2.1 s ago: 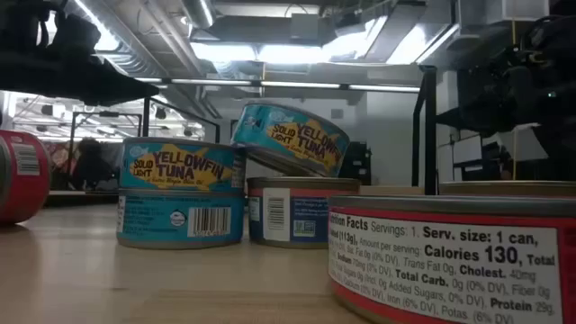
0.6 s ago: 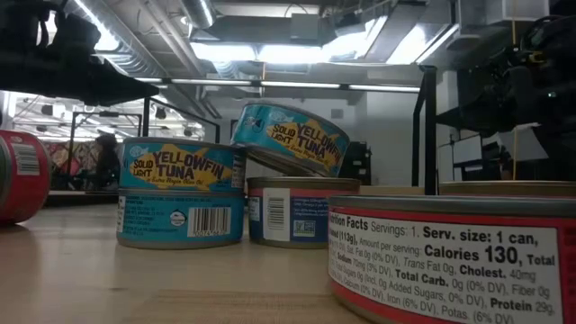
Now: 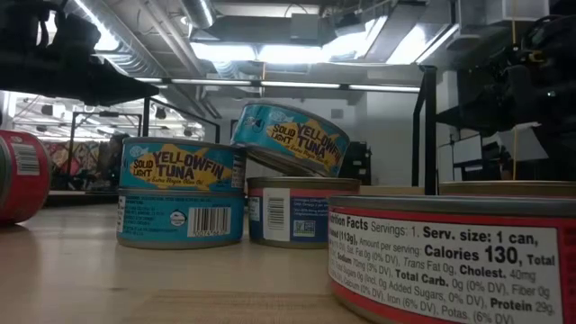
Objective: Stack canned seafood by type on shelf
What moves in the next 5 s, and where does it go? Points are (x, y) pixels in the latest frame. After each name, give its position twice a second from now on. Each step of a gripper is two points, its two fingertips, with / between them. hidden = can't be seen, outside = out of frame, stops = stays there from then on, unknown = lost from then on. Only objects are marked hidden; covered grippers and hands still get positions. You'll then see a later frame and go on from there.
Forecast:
robot's left gripper: (158, 91)/(158, 90) (158, 90)/(158, 90) (157, 47)/(157, 46) (165, 24)/(165, 22) outside outside outside outside/(270, 27) (306, 59)/(264, 104) (296, 86)/(252, 131) (294, 93)/(251, 137)

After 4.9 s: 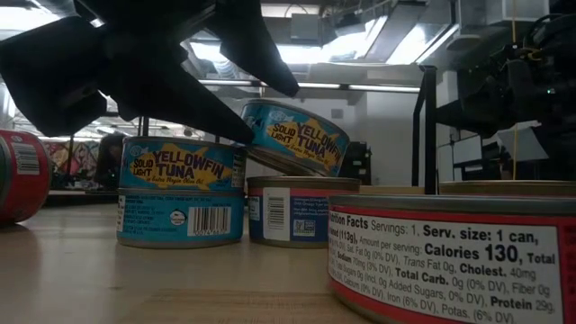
teal yellowfin tuna can: (291, 139) (294, 139) (308, 155) (308, 155) (314, 156) (311, 155) (307, 155) (303, 155) (310, 140) (320, 141) (324, 154)
robot's left gripper: (294, 92)/(251, 137) (298, 108)/(254, 154) (303, 112)/(264, 159) (297, 121)/(266, 157) (283, 138)/(278, 144) (282, 139)/(282, 140) (282, 138)/(282, 138) (284, 135)/(284, 135) (297, 113)/(297, 113) (313, 121)/(313, 121) (323, 142)/(323, 142)
robot's right gripper: (436, 113)/(434, 120) (436, 114)/(434, 120) (436, 114)/(434, 121) (436, 114)/(434, 121) (446, 81)/(437, 91) (453, 33)/(442, 46) (460, 16)/(446, 27) (439, 4)/(430, 11) (414, 27)/(405, 34) stops

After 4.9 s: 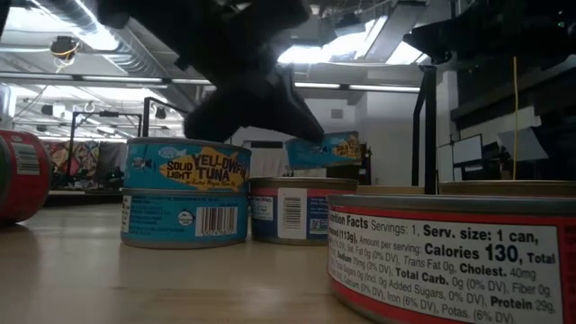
teal yellowfin tuna can: (323, 151) (327, 166) (325, 168) (320, 171) stops
teal yellowfin tuna can: (187, 167) (202, 167) (210, 169) (210, 169) (210, 169) (210, 169) (210, 169) (210, 169) (212, 171) (212, 172) (216, 167)
teal yellowfin tuna can: (184, 218) (200, 215) (207, 214) (207, 214) (207, 214) (207, 214) (207, 214) (207, 214) (210, 214) stops
blue and pink can: (303, 211) (311, 211) (312, 211) stops
robot's left gripper: (321, 136)/(321, 136) (324, 154)/(324, 154) (325, 157)/(325, 157) (325, 153)/(325, 159) (338, 116)/(342, 120) (298, 63)/(296, 56) (197, 111)/(183, 106) (185, 134)/(167, 137) (188, 161)/(169, 169) (189, 161)/(188, 162) (205, 146)/(205, 146)
robot's right gripper: (412, 28)/(403, 34) (412, 28)/(403, 34) (412, 28)/(403, 35) (412, 28)/(403, 35) (412, 28)/(403, 35) (412, 35)/(403, 41) (413, 40)/(403, 46) stops

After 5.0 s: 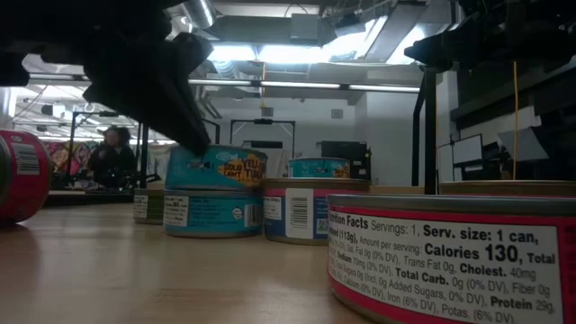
teal yellowfin tuna can: (216, 167) (226, 160) (232, 156) (238, 151) (252, 147) (266, 142) (289, 124) (307, 118) (320, 133) (315, 143) (312, 148)
robot's left gripper: (205, 146)/(205, 146) (219, 132)/(219, 132) (224, 127)/(224, 127) (234, 123)/(234, 123) (260, 128)/(260, 128) (267, 120)/(267, 120) (280, 100)/(280, 100) (311, 95)/(311, 95) (319, 115)/(319, 115) (317, 129)/(317, 129) (316, 128)/(316, 132)

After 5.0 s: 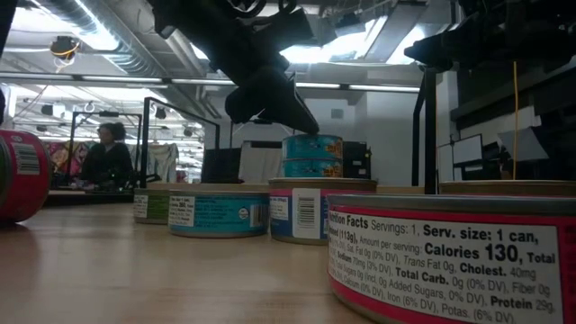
olive green can: (173, 206) (173, 206) (173, 206) (173, 206) (173, 206) (173, 206) (176, 206) (179, 206) (180, 205) (185, 200) (195, 189)
robot's left gripper: (316, 128)/(316, 132) (314, 88)/(317, 92) (234, 113)/(232, 113) (164, 153)/(156, 155) (157, 177)/(149, 181) (160, 185)/(152, 191) (168, 199)/(160, 207) (168, 200)/(168, 200) (172, 195)/(172, 195) (177, 192)/(177, 192) (189, 178)/(189, 178)

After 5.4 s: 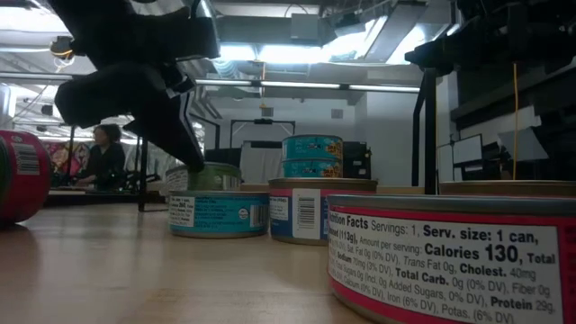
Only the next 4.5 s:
olive green can: (203, 181) (215, 170) (227, 159) (235, 161) (248, 161) (256, 165) (256, 172) stops
robot's left gripper: (200, 166)/(200, 166) (207, 147)/(207, 147) (226, 139)/(226, 139) (236, 146)/(236, 146) (256, 145)/(256, 145) (257, 148)/(257, 148) (258, 147)/(258, 150) (268, 110)/(269, 111) (263, 81)/(265, 73) (244, 82)/(232, 64)

